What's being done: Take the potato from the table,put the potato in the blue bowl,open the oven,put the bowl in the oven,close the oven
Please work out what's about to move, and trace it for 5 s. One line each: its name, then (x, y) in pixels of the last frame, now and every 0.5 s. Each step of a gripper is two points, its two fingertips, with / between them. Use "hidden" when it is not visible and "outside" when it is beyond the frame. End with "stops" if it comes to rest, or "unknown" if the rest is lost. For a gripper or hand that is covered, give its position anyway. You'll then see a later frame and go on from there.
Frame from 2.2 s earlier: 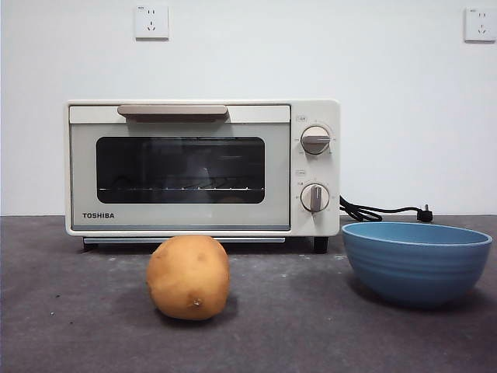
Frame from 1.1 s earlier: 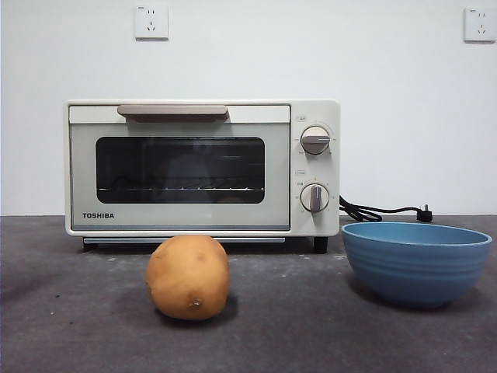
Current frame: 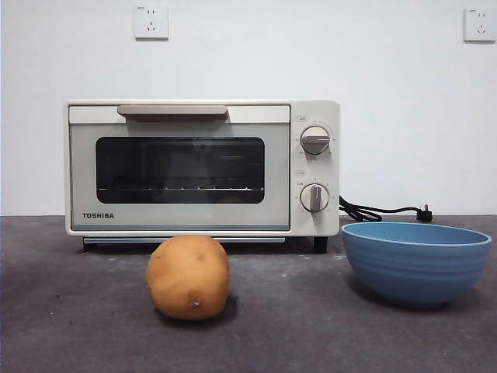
potato: (188, 277) (188, 277) (188, 277) (188, 277) (188, 277) (272, 181) (355, 168) (398, 236) (403, 256) (402, 258) (401, 259)
left gripper: outside outside outside outside outside outside outside outside outside (84, 24)/(85, 20) (125, 66)/(127, 63)
right gripper: outside outside (283, 0)/(328, 61) (222, 124)/(291, 159) (144, 279)/(245, 283) (233, 186)/(306, 181) (320, 175)/(385, 166) (364, 246)/(424, 236) (363, 244)/(426, 241) (402, 133)/(468, 134) (455, 68)/(495, 70)

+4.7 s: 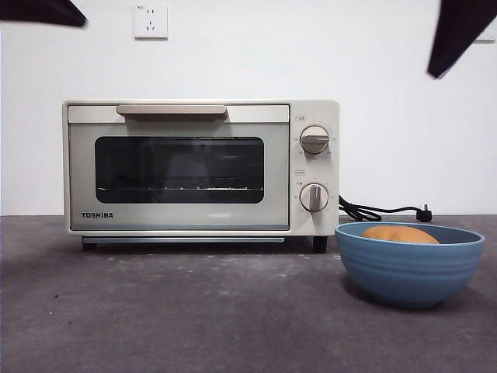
potato: (401, 259) (401, 259) (401, 259) (401, 259) (401, 259) (401, 259) (400, 255) (297, 158) (221, 144) (211, 157) (220, 161)
blue bowl: (410, 263) (410, 263) (410, 263) (410, 263) (410, 263) (410, 263) (410, 259) (304, 165) (223, 149) (212, 161) (219, 164)
oven door with glass window: (179, 167) (179, 167) (177, 169) (162, 194) (159, 244) stops
left gripper: (84, 24)/(85, 20) (149, 92)/(152, 89) (165, 106)/(168, 103) (137, 164)/(142, 160) (113, 22)/(117, 19) outside outside outside outside outside outside
right gripper: (434, 76)/(495, 78) (468, 63)/(495, 66) (470, 64)/(495, 68) (483, 73)/(495, 76) (482, 124)/(495, 131) (451, 232)/(495, 234) (458, 251)/(467, 253) (357, 158)/(366, 162) (271, 150)/(276, 153) (254, 164)/(259, 167) (258, 165)/(263, 169)

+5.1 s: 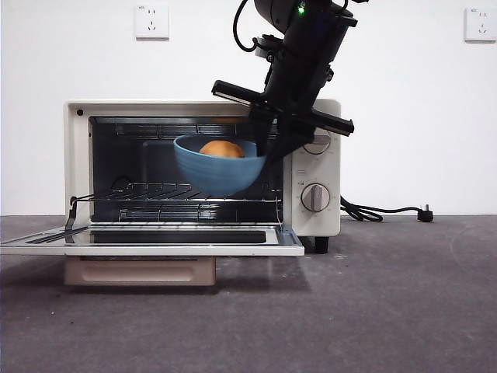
oven door with glass window: (159, 244) (159, 244) (159, 244) (159, 244) (159, 244) (159, 244) (159, 244) (159, 244) (161, 214) (171, 174) (180, 167)
left gripper: outside outside outside outside outside outside (9, 252)/(13, 248) (18, 275)/(23, 271) (38, 238)/(42, 233) (65, 184)/(68, 180) (70, 155)/(71, 151)
right gripper: (259, 164)/(264, 169) (251, 151)/(275, 168) (260, 112)/(289, 121) (300, 31)/(330, 48) outside outside outside outside outside outside outside

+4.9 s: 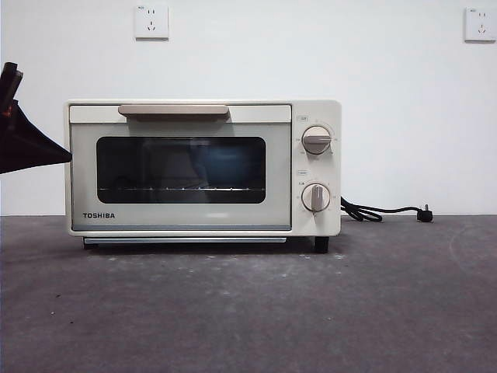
left gripper: (70, 160)/(71, 156) (69, 137)/(71, 133) (48, 102)/(51, 98) outside outside outside outside outside outside outside outside

